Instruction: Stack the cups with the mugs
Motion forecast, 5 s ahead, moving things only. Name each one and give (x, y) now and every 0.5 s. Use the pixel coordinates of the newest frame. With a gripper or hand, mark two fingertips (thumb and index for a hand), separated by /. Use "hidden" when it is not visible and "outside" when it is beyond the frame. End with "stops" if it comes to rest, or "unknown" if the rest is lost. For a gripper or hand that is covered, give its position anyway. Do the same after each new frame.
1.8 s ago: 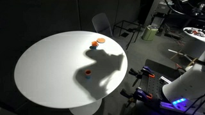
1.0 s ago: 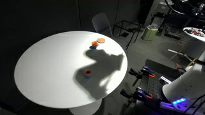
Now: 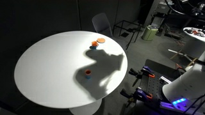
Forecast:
gripper: (143, 6)/(144, 5) (143, 6)/(144, 5) (143, 6)/(144, 5) (140, 7)/(141, 6) (130, 12)/(130, 13) (121, 16)/(121, 19) (116, 16)/(115, 21) (116, 17)/(115, 21) (113, 18)/(112, 22) (106, 22)/(106, 27) (104, 28)/(105, 32)

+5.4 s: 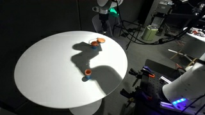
gripper: (103, 30)/(105, 35) (101, 33)/(103, 38) (99, 36)/(103, 40) (100, 39)/(105, 43) (101, 40)/(108, 44) (101, 37)/(109, 41) (100, 39)/(108, 43) (91, 47)/(100, 51) (86, 58)/(97, 62) (86, 67)/(97, 70) (86, 72)/(97, 75)

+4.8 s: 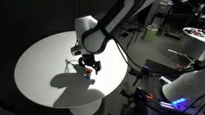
orange and blue cup: (88, 74) (89, 75) (88, 74) (89, 67) (92, 56) (94, 45) (95, 40) (96, 36) (98, 32) (96, 34) (96, 36)
human hand: outside outside outside outside outside (192, 46)/(190, 50) (188, 46)/(187, 50) (183, 46)/(182, 50) (179, 46)/(177, 50) (176, 50)/(175, 54) (175, 50)/(174, 54)
gripper: (86, 71)/(97, 73) (87, 73)/(96, 75) (88, 73)/(93, 75) (86, 67)/(91, 69) (89, 54)/(92, 57) (94, 43)/(96, 46) (96, 36)/(97, 39) (97, 33)/(98, 35) (98, 31)/(98, 33) (97, 32)/(96, 35) (95, 35)/(95, 37)

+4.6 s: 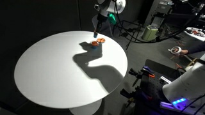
orange and blue cup: (96, 34) (96, 36) (95, 37) (95, 38) (95, 39) (95, 41) (94, 42) (94, 42) hidden hidden hidden
human hand: (175, 50)/(175, 54) (175, 50)/(174, 54) (174, 51)/(174, 55) (173, 53)/(173, 57) (173, 54)/(173, 58) (177, 54)/(176, 57) (189, 51)/(187, 55) (200, 49)/(198, 53) outside outside outside
gripper: (96, 33)/(96, 35) (95, 35)/(95, 37) (96, 37)/(96, 38) (96, 37)/(96, 39) (96, 38)/(96, 39) (96, 38)/(95, 40) (93, 37)/(93, 41) (89, 37)/(90, 42) (94, 43)/(94, 48) (97, 45)/(94, 50) (98, 46)/(94, 52)

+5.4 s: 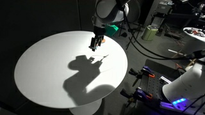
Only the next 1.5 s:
gripper: (99, 46)/(94, 51) (104, 44)/(96, 48) (109, 39)/(102, 45) (108, 36)/(103, 43)

